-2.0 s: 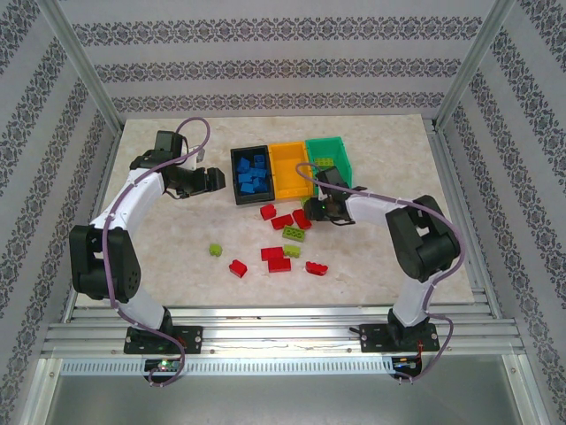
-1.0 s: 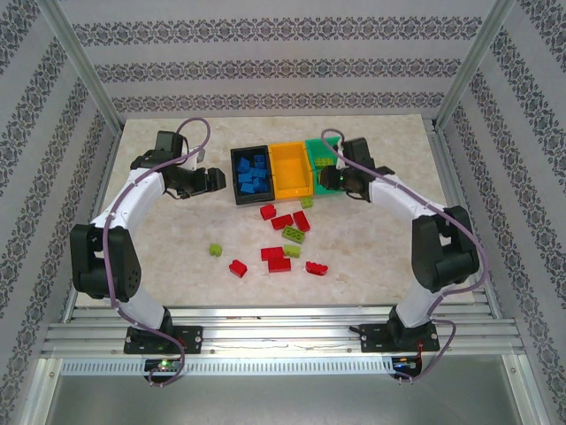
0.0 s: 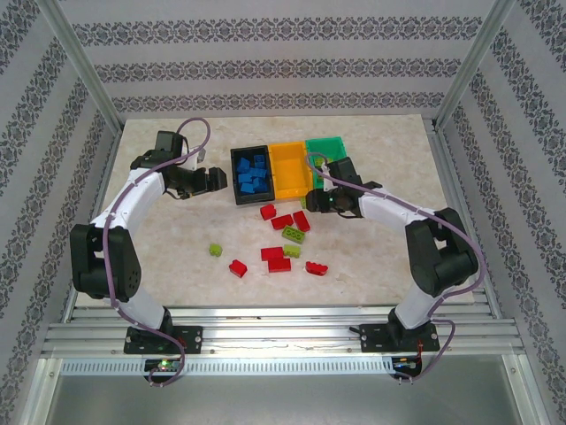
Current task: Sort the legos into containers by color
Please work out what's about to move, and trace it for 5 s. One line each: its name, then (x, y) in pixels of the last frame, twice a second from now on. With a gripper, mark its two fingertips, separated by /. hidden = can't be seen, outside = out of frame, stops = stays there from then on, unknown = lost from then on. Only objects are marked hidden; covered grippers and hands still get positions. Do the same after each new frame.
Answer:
small lime green brick: (306, 202) hidden hidden hidden hidden (331, 173) stops
robot's left gripper: (202, 190)/(224, 185) (202, 190)/(224, 185) (203, 191)/(224, 185) (203, 191)/(224, 185) (203, 191)/(224, 185) (203, 191)/(224, 185) (202, 191)/(224, 185) (199, 195)/(221, 190) (195, 223)/(217, 216) (206, 251)/(227, 246) (211, 255)/(223, 253)
robot's right gripper: (310, 202)/(323, 202) (301, 203)/(316, 202) (302, 204)/(313, 203) (314, 207)/(323, 207) (329, 181)/(340, 181) (324, 175)/(336, 177) (304, 212)/(316, 211) (300, 211)/(312, 209) stops

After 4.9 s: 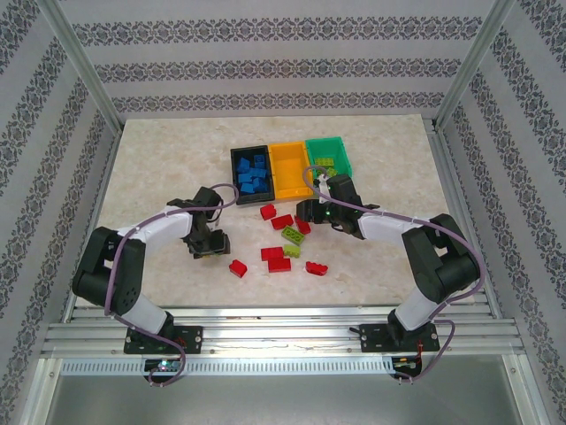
robot's left gripper: (210, 255)/(224, 253) (215, 250)/(224, 249) (265, 198)/(273, 198) (310, 153)/(320, 154) (312, 155)/(331, 154) (281, 213)/(299, 216) (274, 236)/(295, 244) (280, 245)/(300, 256) (282, 246)/(300, 257) (284, 249)/(297, 258) (286, 237)/(300, 246)
robot's right gripper: (298, 209)/(311, 209) (301, 209)/(313, 210) (321, 203)/(332, 207) (337, 199)/(346, 206) (337, 198)/(345, 205) (336, 198)/(344, 205) (332, 201)/(340, 208) stops

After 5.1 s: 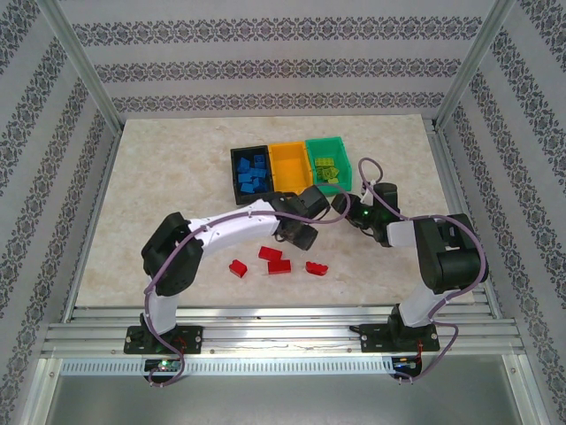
robot's left gripper: (290, 231)/(305, 239) (314, 172)/(329, 178) (310, 149)/(332, 155) (297, 172)/(319, 181) (270, 217)/(291, 226) (276, 232)/(296, 240) (283, 230)/(302, 241) (282, 235)/(303, 246) (284, 236)/(301, 245) (295, 216)/(313, 225) (310, 170)/(328, 174)

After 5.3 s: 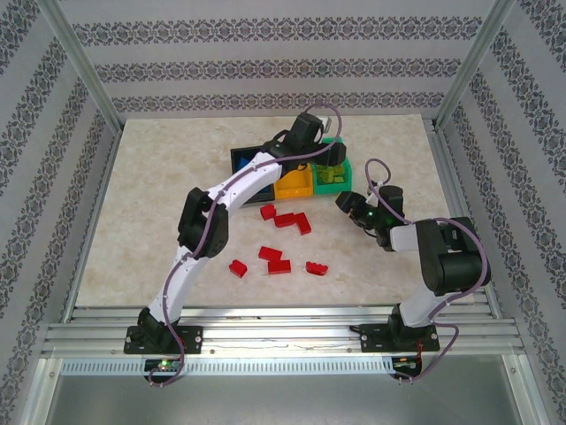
long red brick: (317, 268) (317, 268) (317, 268) (317, 268) (317, 273) hidden hidden (293, 165) stops
robot's left gripper: (317, 149)/(339, 152) (300, 175)/(323, 178) (254, 186)/(276, 188) (231, 196)/(253, 196) (223, 199)/(246, 201) (223, 199)/(245, 201) (220, 202)/(243, 204) stops
robot's right gripper: (337, 198)/(345, 206) (337, 198)/(345, 206) (325, 202)/(334, 209) (302, 228)/(316, 230) (306, 274)/(323, 266) (311, 271)/(316, 269) (285, 172)/(291, 173) (281, 179)/(293, 179) (294, 215)/(307, 212) (298, 227)/(312, 224) (294, 229)/(307, 225)

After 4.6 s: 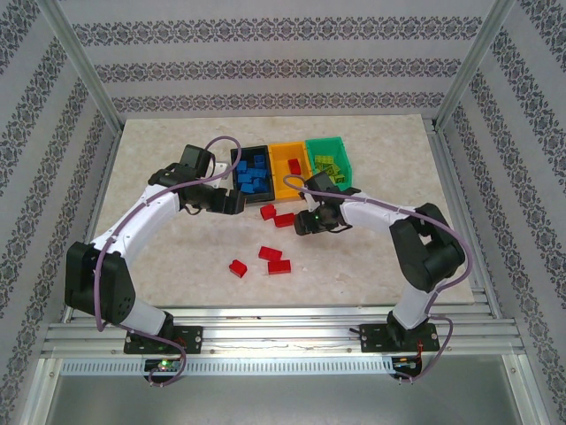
long red brick: hidden hidden hidden (295, 183) (288, 178) (284, 175) (284, 175) hidden (284, 175) stops
long red brick: (284, 220) (283, 220) (283, 220) (283, 220) (283, 220) (283, 220) (283, 220) (283, 220) (284, 225) (282, 231) hidden
robot's right gripper: (299, 228)/(313, 226) (294, 230)/(307, 225) (299, 230)/(307, 227) (297, 206)/(305, 204) (283, 165)/(296, 164) (288, 195)/(301, 193) (279, 214)/(297, 208) (273, 218)/(290, 211) (273, 225)/(290, 217) (271, 236)/(287, 227) (275, 237)/(285, 231)

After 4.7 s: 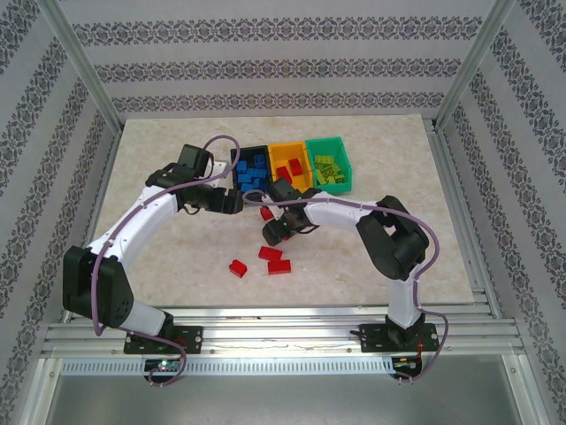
long red brick: (280, 234) hidden hidden (299, 182) hidden hidden hidden (297, 182) (297, 182) (297, 182) hidden
robot's right gripper: (271, 238)/(287, 229) (276, 235)/(283, 230) (280, 203)/(287, 201) (283, 167)/(297, 166) (278, 199)/(293, 195) (266, 216)/(283, 209) (259, 217)/(276, 209) (260, 218)/(276, 211) (262, 217)/(271, 213) (269, 221)/(278, 217) (288, 177)/(298, 176)

